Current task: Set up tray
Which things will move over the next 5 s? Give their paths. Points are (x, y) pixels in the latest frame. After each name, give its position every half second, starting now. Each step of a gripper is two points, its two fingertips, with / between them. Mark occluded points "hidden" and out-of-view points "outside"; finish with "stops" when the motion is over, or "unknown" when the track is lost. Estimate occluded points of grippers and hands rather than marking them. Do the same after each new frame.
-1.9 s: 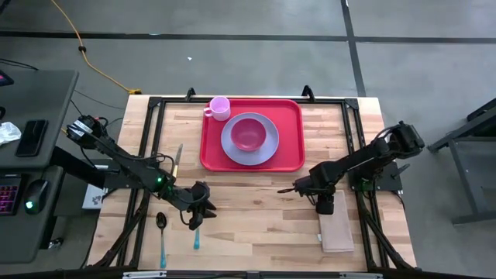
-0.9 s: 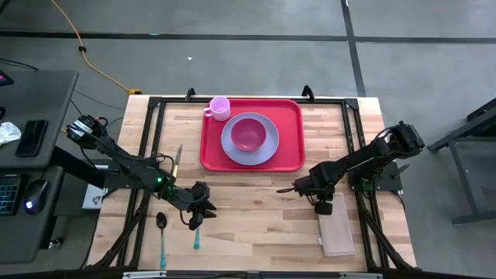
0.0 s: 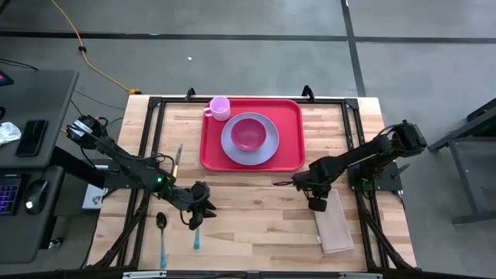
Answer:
robot's right gripper: (319, 195)/(319, 195) (317, 193)/(317, 193) (313, 199)/(313, 194) (314, 200)/(315, 193) (310, 205)/(312, 198) (309, 200)/(311, 192) (310, 202)/(312, 195) (308, 201)/(310, 194) (308, 202)/(310, 195) (308, 199)/(310, 195) (308, 198)/(308, 198)

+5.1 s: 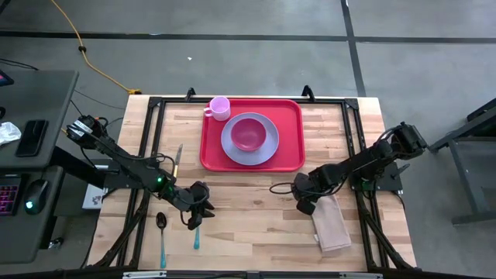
folded pale napkin: (330, 220) (325, 216) (320, 212) (314, 206) (304, 192) (295, 174) (291, 158) (290, 154) (289, 145) (289, 140) (288, 139)
robot's right gripper: (308, 198)/(308, 198) (306, 194)/(306, 194) (304, 189)/(304, 189) (296, 181)/(296, 181) (292, 166)/(292, 166) (286, 146)/(286, 146) (285, 131)/(285, 131) (284, 130)/(284, 130) (284, 123)/(284, 123) (277, 121)/(277, 121) (274, 119)/(274, 119)

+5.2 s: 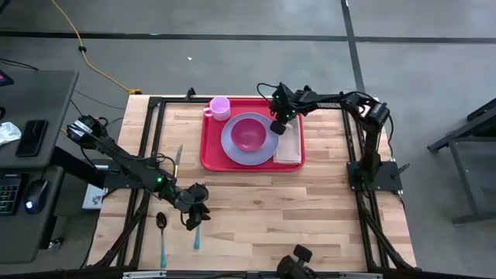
robot's left gripper: (209, 213)/(210, 220) (209, 213)/(210, 220) (209, 213)/(210, 220) (209, 213)/(210, 220) (207, 218)/(207, 225) (208, 220)/(208, 227) (209, 221)/(208, 228) (211, 220)/(209, 228) (213, 219)/(211, 227) (215, 222)/(212, 230) (217, 224)/(214, 232)
robot's right gripper: (276, 120)/(276, 120) (275, 120)/(275, 119) (275, 120)/(277, 117) (279, 112)/(282, 107) (287, 108)/(290, 104) (305, 121)/(309, 116) (318, 130)/(321, 125) (328, 135)/(332, 129) (336, 142)/(339, 136) (328, 153)/(330, 148) (313, 170)/(314, 166)

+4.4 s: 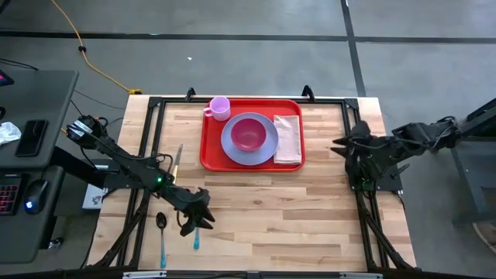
robot's left gripper: (214, 222)/(212, 230) (217, 224)/(213, 232) (222, 212)/(218, 219) (214, 207)/(209, 214) (206, 216)/(204, 221) (199, 215)/(201, 218) (188, 208)/(194, 211) (193, 204)/(199, 206) (188, 209)/(196, 209) (192, 215)/(200, 216) (195, 213)/(202, 214)
robot's right gripper: (330, 150)/(332, 144) (315, 169)/(315, 164) (317, 164)/(317, 160) (321, 160)/(322, 156) (317, 165)/(317, 161) stops

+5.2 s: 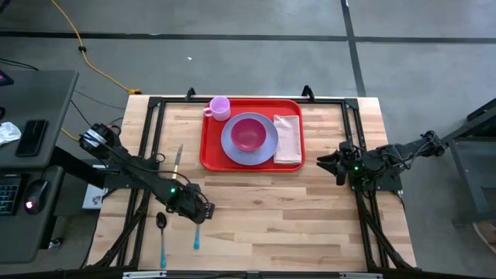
fork with teal handle: (198, 222) (198, 222) (198, 222) (196, 222) (195, 222) (201, 214) (206, 216) (229, 199) (259, 184) (275, 167) (281, 157)
robot's left gripper: (195, 214)/(203, 215) (193, 215)/(201, 217) (190, 216)/(198, 217) (190, 214)/(198, 215) (194, 213)/(195, 213) (203, 209)/(204, 209) (210, 208)/(210, 208) (230, 192)/(230, 192) (262, 173)/(263, 173) (281, 157)/(281, 157) (287, 147)/(287, 147)
robot's right gripper: (316, 164)/(317, 160) (316, 164)/(317, 160) (316, 163)/(317, 160) (316, 163)/(317, 160) (316, 163)/(317, 160) (316, 164)/(317, 160) (317, 165)/(317, 161) (317, 168)/(317, 164) (317, 171)/(317, 167) (314, 171)/(314, 167) (305, 166)/(306, 163)

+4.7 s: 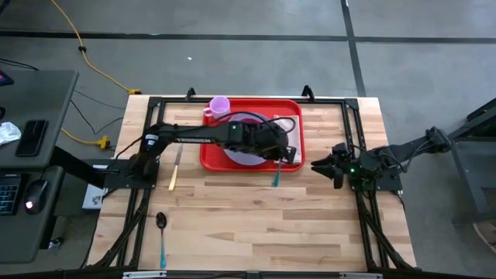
fork with teal handle: (280, 160) (282, 155) (284, 150) (284, 145) (285, 141) stops
robot's left gripper: (283, 152)/(283, 152) (288, 145)/(288, 145) (287, 143)/(287, 144) (285, 138)/(285, 138) (286, 133)/(286, 133) stops
robot's right gripper: (311, 169)/(311, 165) (302, 164)/(302, 160) (294, 160)/(295, 156) (290, 157)/(292, 152) (286, 151)/(288, 147) (285, 147)/(288, 144) (285, 143)/(288, 140) (285, 142)/(285, 142) (284, 143)/(284, 143) stops

